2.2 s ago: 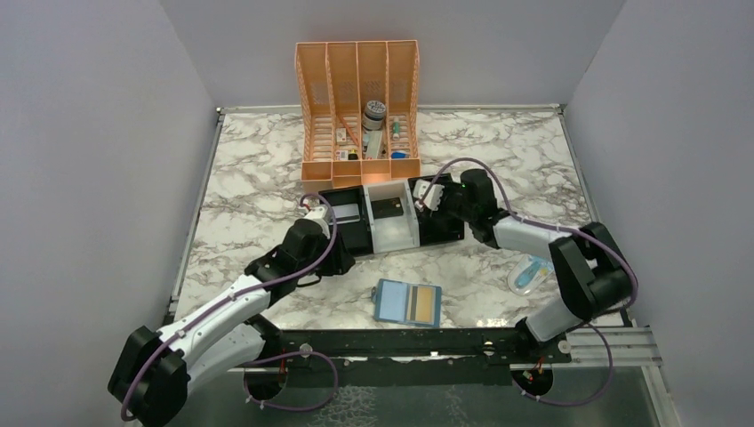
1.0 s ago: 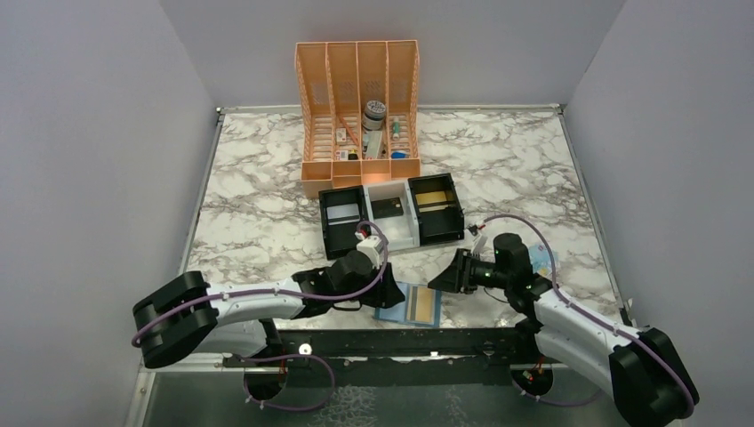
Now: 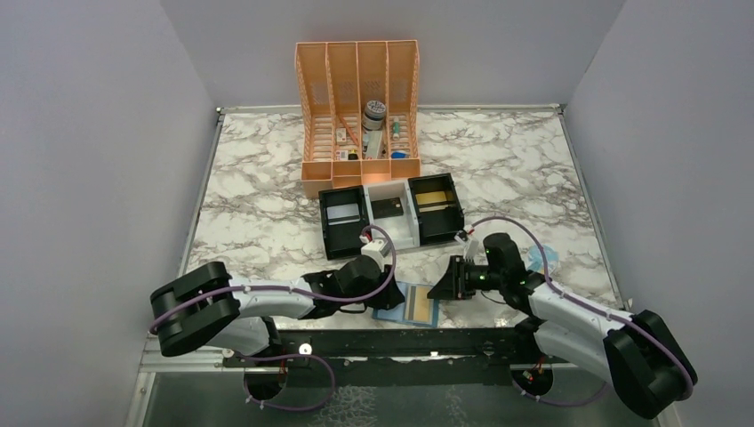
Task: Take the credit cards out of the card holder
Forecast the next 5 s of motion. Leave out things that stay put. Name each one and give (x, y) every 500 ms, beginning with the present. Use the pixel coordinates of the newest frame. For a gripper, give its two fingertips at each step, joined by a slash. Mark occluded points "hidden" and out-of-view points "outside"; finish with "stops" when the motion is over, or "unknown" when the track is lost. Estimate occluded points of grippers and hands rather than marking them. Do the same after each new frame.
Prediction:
robot's right gripper: (428, 295)/(432, 295) (423, 301)/(427, 301) (420, 300)/(423, 301) (420, 299)/(423, 300) (420, 299)/(423, 299) (406, 299)/(411, 297) stops

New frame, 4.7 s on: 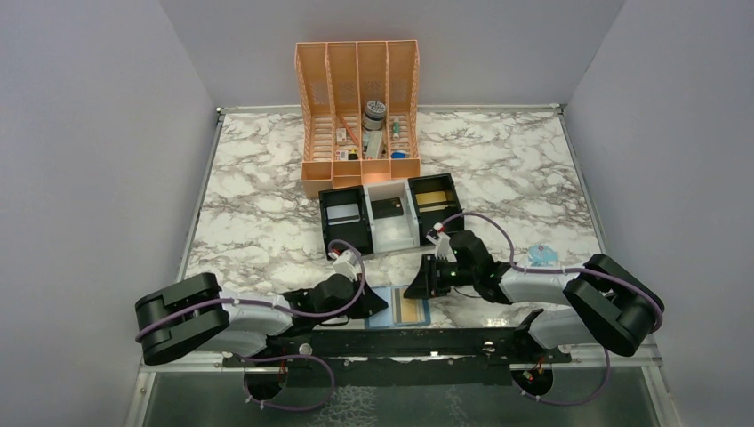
blue card holder: (397, 306) (397, 306) (402, 307) (402, 307) (389, 305) (378, 304) (373, 304) (369, 303) (370, 303) (382, 304) (383, 305)
gold card with black stripe: (411, 306) (411, 306) (415, 306) (415, 306) (402, 306) (391, 306) (386, 305) (382, 304) (382, 303) (395, 304) (396, 306)
robot's left gripper: (387, 303)/(387, 303) (394, 302)/(398, 301) (400, 303)/(400, 303) (399, 303)/(399, 303) (389, 300)/(389, 300) (377, 300)/(377, 300) (378, 299)/(378, 299) (369, 298)/(369, 298) (368, 298)/(369, 298) (382, 297)/(383, 297) (380, 290)/(390, 288)
robot's right gripper: (405, 295)/(410, 294) (405, 295)/(410, 294) (405, 294)/(411, 294) (405, 294)/(411, 294) (405, 293)/(410, 292) (409, 298)/(415, 297) (386, 302)/(392, 300) (383, 300)/(388, 299) (387, 299)/(394, 297) (408, 295)/(417, 294) (407, 299)/(415, 297)

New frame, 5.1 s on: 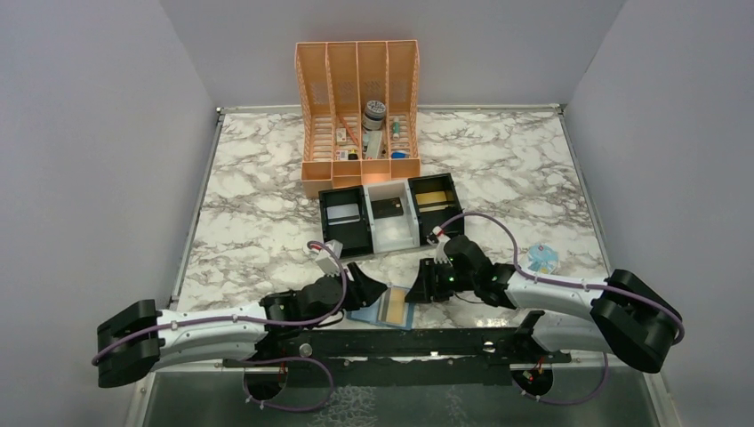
robot's left gripper: (372, 287)/(385, 285) (347, 291)/(363, 290) (352, 294)/(359, 294) (356, 295)/(361, 294) (357, 295)/(360, 295) (361, 298)/(363, 297) (356, 294)/(366, 292) (374, 297)/(384, 298) (374, 306)/(384, 306) (382, 306)/(389, 305) (385, 307)/(387, 306)
robot's right gripper: (406, 299)/(414, 297) (399, 303)/(407, 302) (397, 300)/(405, 299) (396, 300)/(405, 300) (394, 298)/(403, 299) (390, 298)/(398, 299) (391, 297)/(400, 298) (395, 296)/(404, 297) (397, 301)/(406, 300) stops

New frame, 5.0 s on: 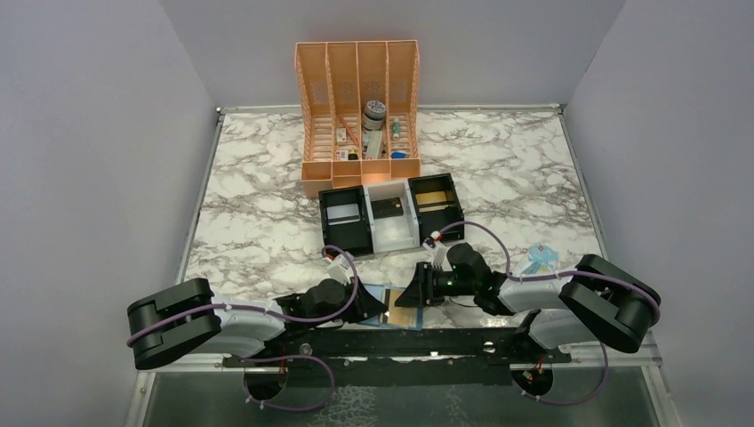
gold card with black stripe: (398, 307) (398, 307) (395, 306) (388, 291) (383, 277) (395, 267) (400, 262) (402, 262) (404, 262) (414, 235) (437, 202)
robot's left gripper: (384, 307)/(387, 306) (388, 308)/(389, 307) (385, 303)/(385, 303) (371, 293)/(371, 293) (378, 271)/(378, 271) (391, 264)/(391, 264) (395, 262)/(395, 262) (397, 263)/(397, 263) (398, 263)/(398, 263) (374, 258)/(393, 261) (338, 259)/(368, 260)
robot's right gripper: (396, 303)/(404, 303) (396, 303)/(403, 303) (396, 303)/(403, 303) (398, 298)/(407, 297) (412, 235)/(432, 234) (419, 257)/(427, 252) (412, 261)/(413, 258) (406, 265)/(406, 264) (405, 264)/(405, 264) (414, 229)/(415, 228) (439, 205)/(440, 204)

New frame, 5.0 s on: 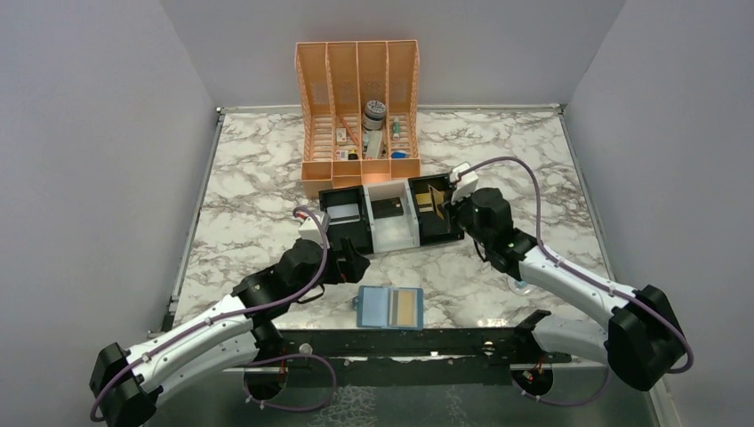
robot's left gripper: (338, 259)/(368, 260) (336, 264)/(366, 266) (334, 263)/(365, 266) (333, 264)/(364, 267) (333, 265)/(364, 268) (333, 266)/(364, 269) (334, 267)/(365, 269) (338, 275)/(367, 277) (344, 291)/(369, 293) (350, 293)/(365, 295) (353, 298)/(364, 300)
robot's right gripper: (438, 205)/(440, 204) (439, 203)/(440, 202) (432, 193)/(433, 192) (433, 192)/(433, 190) (429, 200)/(431, 192) (428, 207)/(432, 190) (426, 200)/(432, 178) (417, 217)/(441, 200) (413, 293)/(419, 292) (407, 304)/(415, 304) (406, 306)/(413, 306)

